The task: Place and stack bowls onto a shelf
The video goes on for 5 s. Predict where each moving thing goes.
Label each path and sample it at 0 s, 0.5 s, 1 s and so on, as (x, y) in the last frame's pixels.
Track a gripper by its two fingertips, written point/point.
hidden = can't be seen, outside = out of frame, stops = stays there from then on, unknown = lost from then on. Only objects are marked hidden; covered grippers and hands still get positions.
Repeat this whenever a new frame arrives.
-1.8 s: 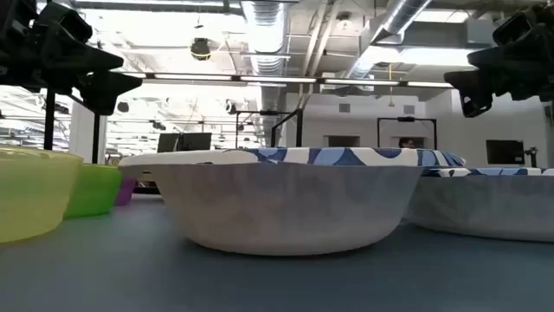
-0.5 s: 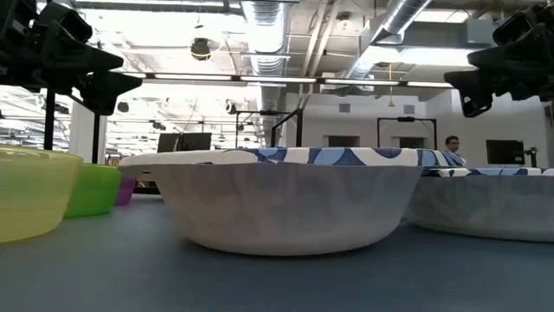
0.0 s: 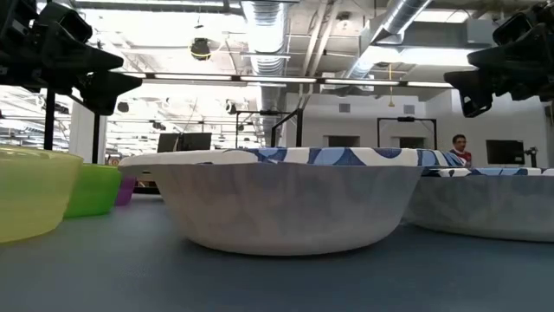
robot's left gripper: (137, 80)/(119, 63) (137, 83)/(122, 60) (143, 3)/outside (158, 24)/outside (165, 87)/(185, 80) (107, 117)/(130, 122) (95, 124)/(124, 126) (100, 158)/(131, 157) (109, 168)/(137, 167) (109, 179)/(130, 180) (122, 179)/(122, 179)

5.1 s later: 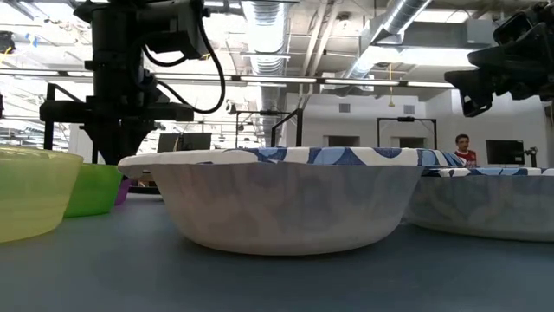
purple plastic bowl: (92, 185) (91, 185) (92, 183) (108, 153) (123, 129) (131, 131) (124, 148) (120, 155) (120, 157) stops
robot's left gripper: (122, 179)/(122, 179) (121, 179)/(121, 179) (124, 173)/(124, 173) (149, 150)/(149, 150) (155, 110)/(155, 110) (156, 124)/(157, 124) (141, 147)/(141, 147) (143, 150)/(145, 150) (149, 142)/(162, 144) (190, 109)/(202, 101) (209, 67)/(206, 54)

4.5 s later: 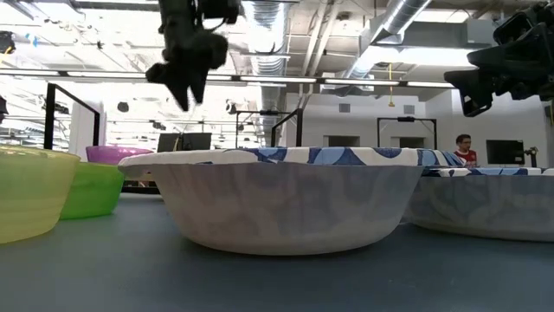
white paper bowl: hidden hidden hidden hidden hidden hidden (234, 142) (231, 114) (230, 130) (229, 145) (227, 159)
robot's left gripper: (190, 109)/(202, 101) (209, 67)/(206, 54) (208, 115)/(202, 108) (196, 162)/(181, 164) (187, 193)/(168, 201) (185, 193)/(181, 195) (204, 134)/(204, 134) (214, 109)/(214, 109) (232, 126)/(232, 126) (231, 153)/(231, 153) (219, 162)/(219, 162)
robot's right gripper: (470, 58)/(446, 76) (462, 58)/(443, 83) (461, 59)/(443, 83) (462, 60)/(443, 84) (462, 61)/(443, 85) (461, 61)/(443, 85) (461, 61)/(443, 85) (461, 62)/(443, 87) (461, 63)/(443, 87) (453, 67)/(438, 90) (449, 69)/(435, 91)

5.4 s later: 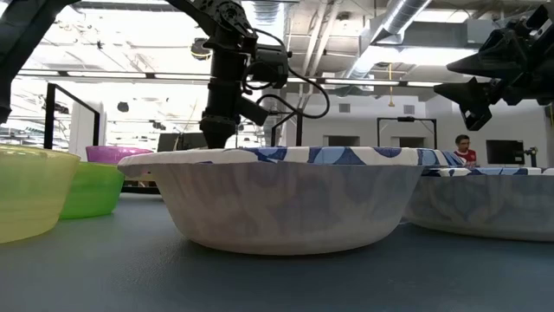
white paper bowl: hidden hidden hidden hidden hidden hidden hidden (364, 128) (324, 97) (271, 61) (242, 69)
robot's left gripper: (217, 162)/(217, 163) (219, 139)/(218, 144) (276, 111)/(270, 113) (316, 175)/(306, 186) (333, 166)/(328, 180) (337, 182)/(332, 197) (337, 177)/(337, 178) (338, 125)/(338, 125) (300, 69)/(300, 69) (247, 30)/(247, 30) (241, 55)/(241, 55)

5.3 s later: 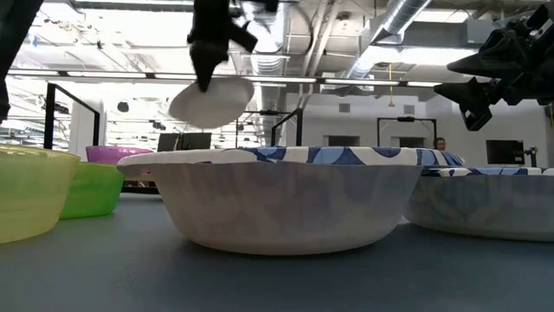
white paper bowl: (212, 102) (226, 123) (227, 128) (227, 130) (220, 137) (223, 139) (222, 145) stops
robot's left gripper: (203, 93)/(203, 93) (214, 115)/(214, 115) (213, 121)/(213, 121) (214, 123)/(214, 123) (206, 131)/(206, 131) (215, 133)/(215, 133) (208, 143)/(208, 143) (209, 140)/(207, 142) (215, 126)/(210, 132) (248, 107)/(250, 102) (254, 112)/(255, 111)

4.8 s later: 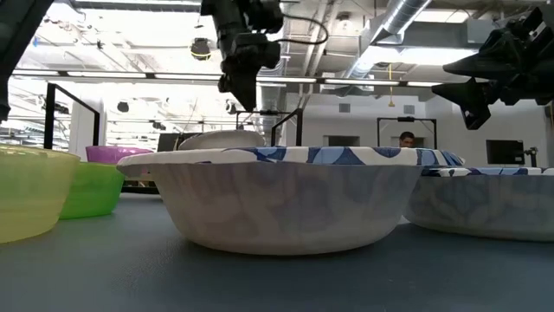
white paper bowl: (222, 146) (222, 146) (221, 148) (219, 153) (218, 158) stops
blue-patterned paper bowl: (290, 199) (290, 199) (290, 199) (290, 199) (290, 199) (290, 199) (290, 199) (290, 199) (290, 199) (290, 199) (295, 176)
robot's left gripper: (252, 111)/(254, 108) (256, 112)/(256, 112) (245, 132)/(245, 132) (232, 136)/(232, 136) (243, 143)/(243, 143) (252, 127)/(252, 127) (239, 84)/(238, 82) (258, 128)/(254, 108) (253, 178)/(255, 162) (251, 187)/(252, 181) (251, 179)/(251, 179)

